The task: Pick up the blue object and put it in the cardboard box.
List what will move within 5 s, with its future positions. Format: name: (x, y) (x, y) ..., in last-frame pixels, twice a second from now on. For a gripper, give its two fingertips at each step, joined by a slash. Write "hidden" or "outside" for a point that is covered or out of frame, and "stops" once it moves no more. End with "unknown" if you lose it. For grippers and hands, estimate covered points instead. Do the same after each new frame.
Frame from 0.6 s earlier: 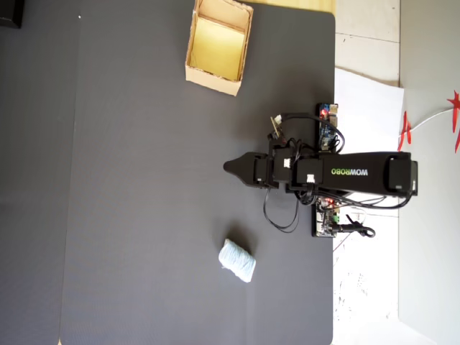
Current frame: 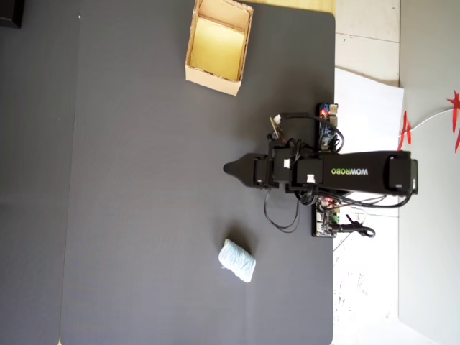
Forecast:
light blue thread spool: (237, 260) (237, 260) (237, 260) (237, 260) (237, 260) (237, 260) (237, 260) (237, 260) (237, 260) (235, 257) (228, 235)
black robot gripper: (224, 168)/(229, 169) (224, 169)/(229, 169) (224, 169)/(229, 170) (225, 181)/(230, 181) (230, 208)/(235, 207) (235, 233)/(239, 230) (235, 247)/(243, 239) (236, 261)/(247, 249) (232, 274)/(244, 254) (231, 272)/(242, 253) (223, 248)/(234, 235)

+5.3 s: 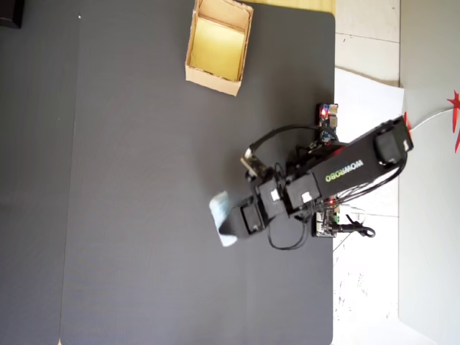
light blue thread spool: (224, 218) (220, 160) (221, 111) (219, 70) (218, 52) (211, 55) stops
black robot gripper: (218, 231)/(229, 221) (211, 167)/(223, 167) (213, 111)/(222, 119) (211, 63)/(218, 84) (211, 40)/(217, 66) (209, 34)/(215, 63) (201, 103)/(210, 119) (207, 160)/(213, 163) (213, 174)/(218, 174) (218, 178)/(223, 178) (223, 182)/(228, 182)

